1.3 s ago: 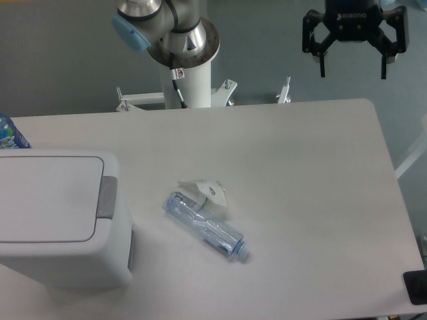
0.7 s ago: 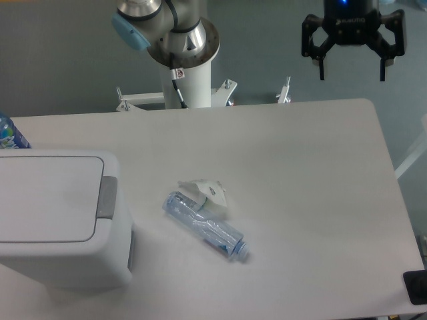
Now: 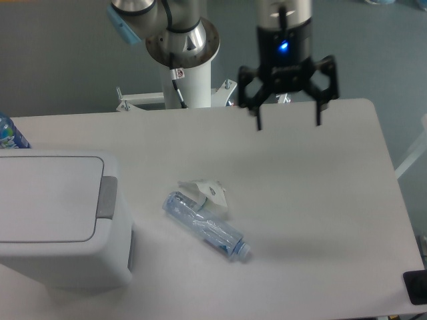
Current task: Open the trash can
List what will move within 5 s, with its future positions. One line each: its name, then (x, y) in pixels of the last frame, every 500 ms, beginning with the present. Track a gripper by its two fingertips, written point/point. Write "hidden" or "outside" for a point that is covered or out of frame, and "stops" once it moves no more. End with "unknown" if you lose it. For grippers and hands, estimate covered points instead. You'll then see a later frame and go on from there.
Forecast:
gripper: (318, 124)/(263, 130) (251, 163)/(199, 165) (205, 191)/(152, 197) (172, 203)/(119, 202) (177, 203)/(125, 203) (176, 203)/(124, 202) (176, 204)/(125, 204) stops

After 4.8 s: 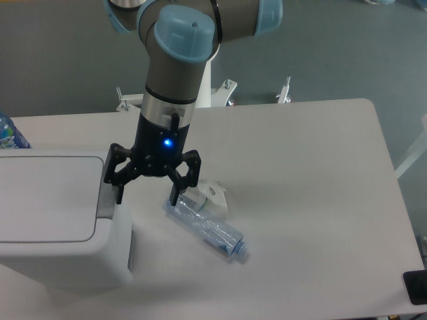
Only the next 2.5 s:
gripper: (176, 208)/(126, 208) (173, 204)/(122, 204) (172, 205)/(121, 205) (172, 207)/(122, 207) (176, 208)/(121, 205) (273, 172)/(220, 171)

